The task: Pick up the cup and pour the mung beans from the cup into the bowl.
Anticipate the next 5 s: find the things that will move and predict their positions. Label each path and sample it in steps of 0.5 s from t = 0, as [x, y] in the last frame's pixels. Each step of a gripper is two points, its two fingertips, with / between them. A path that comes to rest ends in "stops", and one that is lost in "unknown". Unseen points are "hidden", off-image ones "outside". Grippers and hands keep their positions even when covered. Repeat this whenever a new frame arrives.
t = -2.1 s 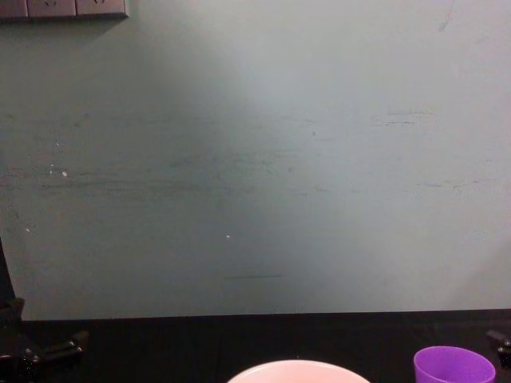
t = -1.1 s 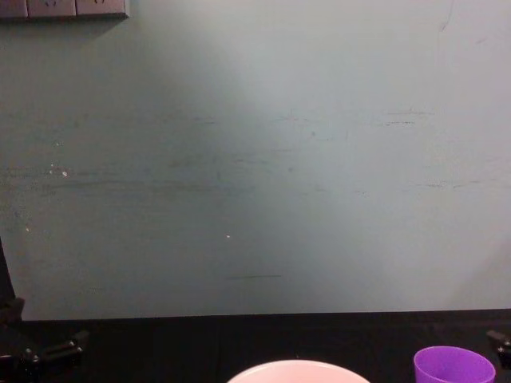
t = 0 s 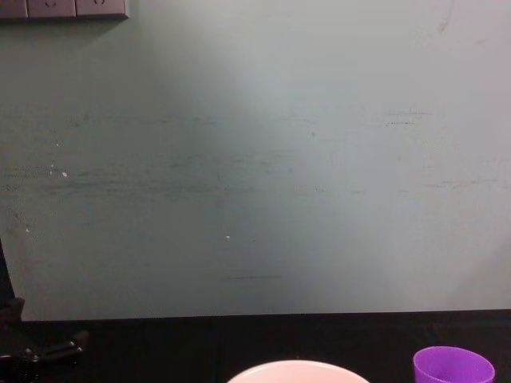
purple plastic cup: [454, 369] [448, 368] [443, 367] [443, 365] [444, 363] [455, 340] [479, 285] [504, 229] stops
robot's right gripper: outside outside/[494, 369] outside/[460, 355] [408, 381]/[454, 351] [411, 379]/[450, 353] [428, 335]/[463, 312] [483, 232]/outside [495, 207]/outside stops

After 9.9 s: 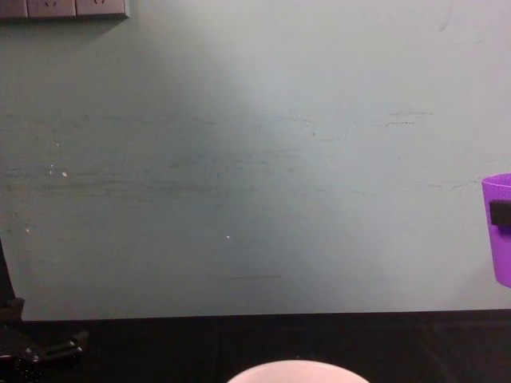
purple plastic cup: [503, 230] [503, 230] [503, 230] [503, 230] [503, 230] [503, 230] [503, 230] [502, 229] [495, 225] [459, 234] [406, 258]
robot's right gripper: [494, 208]/outside [494, 208]/outside [494, 208]/outside [494, 208]/outside [494, 208]/outside [494, 208]/outside [494, 208]/outside [494, 208]/outside [493, 208]/outside [416, 212]/[450, 194] [354, 256]/[387, 220]

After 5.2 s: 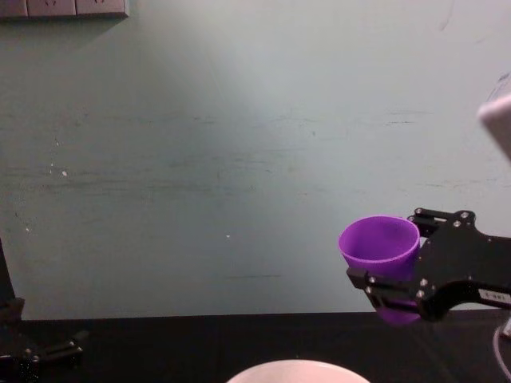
purple plastic cup: [385, 267] [380, 291] [375, 302] [371, 310] [367, 318] [367, 321] [367, 322] [368, 320] [370, 316] [368, 305] [363, 305]
mung beans: hidden [392, 306] [388, 310] [383, 315] [379, 321] [373, 329] [368, 337] [366, 340] [366, 337] [365, 329] [362, 330]
robot's right gripper: [355, 272]/[385, 225] [358, 312]/[374, 249] [361, 338]/[366, 273] [356, 337]/[355, 274] [357, 344]/[352, 282] [355, 354]/[346, 293] [355, 356]/[343, 297] [355, 354]/[342, 296] [356, 350]/[343, 292] [357, 337]/[343, 281] [348, 339]/[333, 283]

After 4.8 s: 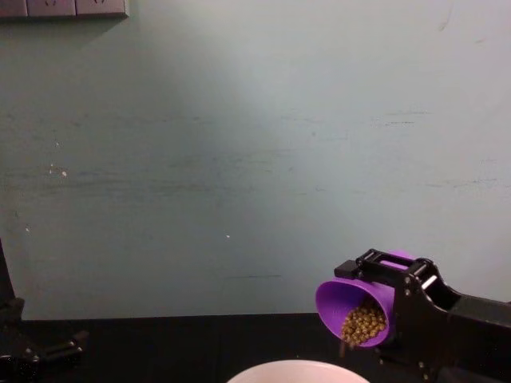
purple plastic cup: [366, 299] [358, 314] [358, 318] [358, 315] [355, 316] [346, 318] [344, 308] [336, 301] [338, 301] [347, 293] [356, 284]
mung beans: [364, 323] [358, 341] [358, 344] [358, 341] [356, 343] [348, 344] [344, 335] [334, 337] [336, 346] hidden hidden
robot's right gripper: [354, 333]/[340, 276] [347, 348]/[330, 292] [346, 352]/[329, 297] [347, 349]/[329, 293] [348, 352]/[331, 295] [333, 359]/[315, 302] [335, 341]/[315, 285] [326, 338]/[303, 285] [326, 338]/[302, 287] [327, 329]/[301, 283] [337, 316]/[317, 263]

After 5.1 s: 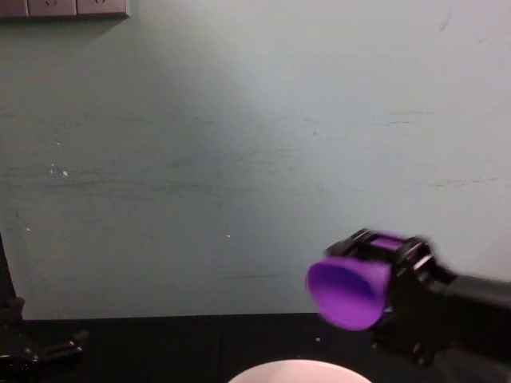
purple plastic cup: [358, 282] [403, 290] [435, 313] [446, 353] [450, 366] [452, 372] stops
robot's right gripper: [347, 315]/[333, 255] [392, 292]/[412, 232] [405, 322]/[429, 273] [419, 367]/[441, 322] outside/[448, 360] outside/[449, 362] outside/[453, 358] [427, 363]/[463, 318] [470, 264]/outside [509, 253]/outside [509, 257]/outside

